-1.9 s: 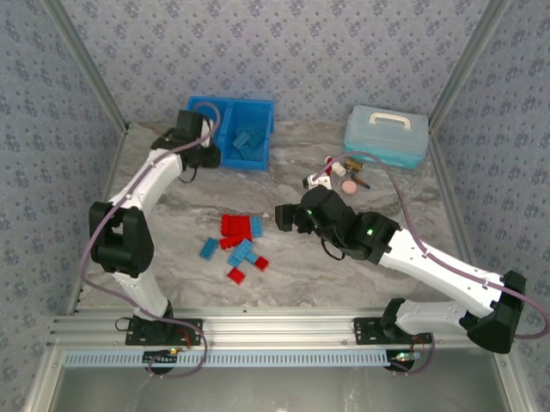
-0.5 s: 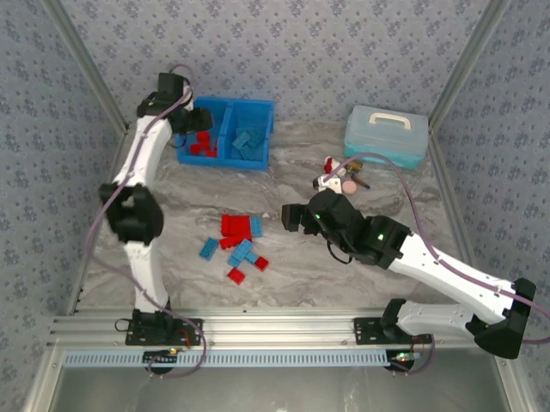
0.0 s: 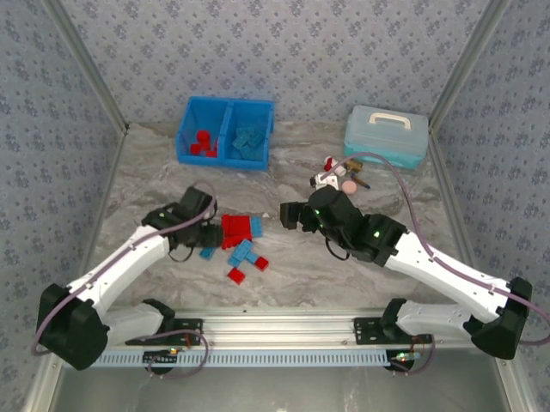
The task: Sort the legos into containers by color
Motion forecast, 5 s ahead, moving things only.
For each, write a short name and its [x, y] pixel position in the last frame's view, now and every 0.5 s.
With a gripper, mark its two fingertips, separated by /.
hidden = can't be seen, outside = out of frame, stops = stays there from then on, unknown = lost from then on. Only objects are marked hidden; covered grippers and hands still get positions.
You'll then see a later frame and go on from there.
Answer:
long blue lego brick: [209, 249] hidden hidden hidden hidden hidden [246, 153] stops
long blue lego brick: [242, 250] [242, 250] [242, 250] [242, 250] [242, 250] [242, 250] [242, 250] [242, 250] [245, 257] [248, 263] [248, 264]
robot's left gripper: [201, 236]/[217, 236] [198, 251]/[218, 252] [207, 246]/[215, 246] [229, 165]/[237, 165] [249, 128]/[256, 127] [246, 137]/[260, 137] [222, 127]/[241, 126] [179, 184]/[206, 187] [172, 189]/[200, 194] stops
robot's right gripper: [287, 206]/[320, 204] [285, 206]/[318, 204] [284, 207]/[317, 205] [285, 205]/[317, 204] [294, 204]/[327, 205] [295, 205]/[327, 206] [269, 217]/[299, 213] [235, 236]/[265, 231] [239, 249]/[256, 248] [238, 249]/[260, 247] [228, 251]/[244, 245]

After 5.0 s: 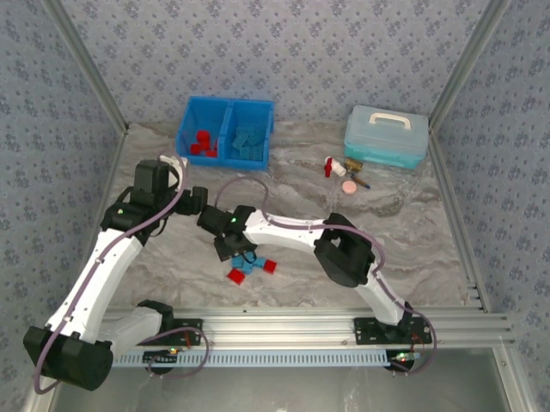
small blue lego brick: [237, 261] hidden [241, 245] hidden hidden [238, 146] stops
robot's left gripper: [173, 189]/[202, 193] [174, 190]/[202, 193] [171, 191]/[204, 195] [172, 189]/[205, 195] [173, 190]/[205, 196] [176, 192]/[208, 197] [204, 210]/[226, 208] [216, 222]/[229, 221] [221, 227]/[227, 226] [199, 155]/[205, 153] [199, 127]/[206, 125]
robot's right gripper: [228, 251]/[244, 245] [236, 258]/[249, 252] [236, 237]/[243, 234] [245, 148]/[253, 148] [238, 142]/[245, 140] [232, 123]/[251, 120] [260, 156]/[290, 149] [278, 188]/[307, 181] [278, 186]/[307, 181] [280, 187]/[313, 184] [291, 193]/[324, 192]

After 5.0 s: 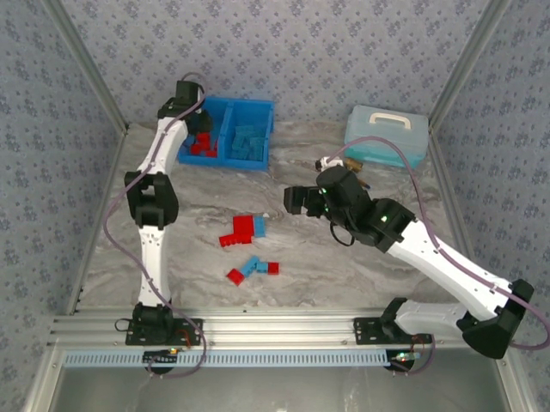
long red lego brick: [238, 225] [238, 225] [238, 225] [238, 225] [237, 224] [236, 211] [235, 195] [235, 195] [235, 195] [235, 195] [230, 187]
long red lego brick: [230, 240] hidden hidden hidden hidden hidden hidden hidden [209, 133] [218, 130] [218, 130]
robot's left gripper: [199, 127]/[206, 125] [194, 126]/[208, 122] [214, 203]/[231, 204] [214, 227]/[237, 237] [217, 235]/[233, 245] [225, 239]/[232, 243] [226, 220]/[231, 222] [195, 145]/[199, 145] [198, 118]/[209, 118] [197, 135]/[211, 133] [222, 193]/[242, 192]

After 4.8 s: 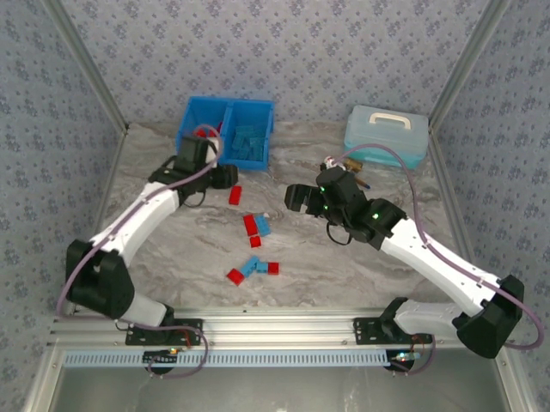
long red lego brick: [235, 195] [223, 176] [212, 158] [200, 139] [199, 136] [199, 137] [199, 137] [198, 136] [198, 136] [198, 136] hidden
long red lego brick: [250, 225] [250, 225] [250, 225] [250, 225] [250, 225] [250, 225] [250, 225] [249, 225] [245, 227] [240, 222] [230, 189]
robot's left gripper: [217, 174]/[233, 174] [227, 195]/[244, 195] [231, 193]/[239, 193] [196, 123]/[205, 122] [200, 120]/[210, 119] [198, 134]/[211, 132] [217, 188]/[234, 183] [235, 222]/[251, 218] [241, 226]/[252, 224] [231, 231]/[247, 229] [233, 230]/[242, 229]

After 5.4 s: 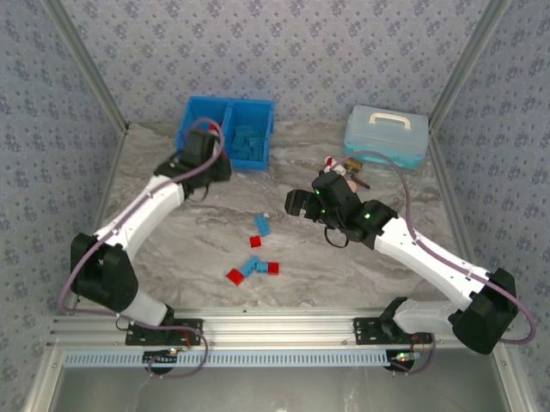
long red lego brick: [222, 161] [217, 156] [213, 150] [209, 144] stops
long blue lego brick: [262, 225] [262, 225] [262, 225] [262, 225] [264, 226] [265, 226] hidden hidden hidden [251, 152] [251, 152]
robot's left gripper: [216, 170]/[225, 169] [198, 107]/[206, 105] [200, 127]/[209, 126] [195, 121]/[211, 118] [191, 172]/[221, 171] [185, 195]/[215, 197] [179, 190]/[210, 193] [177, 188]/[208, 191] [178, 190]/[209, 194] [185, 198]/[215, 196] [224, 232]/[254, 230]
robot's right gripper: [292, 200]/[322, 207] [295, 198]/[325, 205] [303, 197]/[333, 203] [300, 199]/[331, 205] [261, 210]/[290, 206] [256, 226]/[272, 223] [260, 203]/[267, 201] [236, 145]/[243, 144] [236, 140]/[248, 138] [230, 135]/[253, 129] [287, 178]/[320, 171]

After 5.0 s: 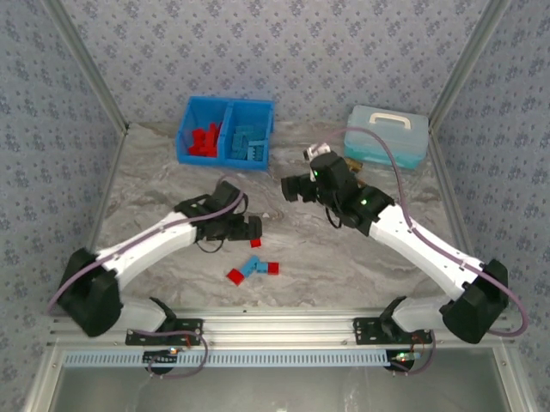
small red lego brick: [255, 241] [255, 241] hidden hidden hidden [211, 140] [211, 140] [211, 140] hidden hidden hidden
robot's left gripper: [225, 232]/[255, 230] [244, 241]/[265, 240] [247, 238]/[256, 237] [218, 156]/[227, 155] [199, 135]/[207, 132] [191, 132]/[208, 126] [177, 171]/[203, 168] [178, 185]/[205, 184] [175, 185]/[202, 183] [159, 179]/[188, 176] [142, 183]/[172, 176]
robot's right gripper: [288, 179]/[321, 172] [307, 186]/[340, 183] [308, 186]/[342, 183] [313, 185]/[346, 184] [326, 184]/[361, 184] [310, 205]/[343, 204] [270, 267]/[296, 251] [266, 277]/[278, 263] [269, 272]/[278, 263] [228, 196]/[238, 189] [202, 153]/[211, 149]

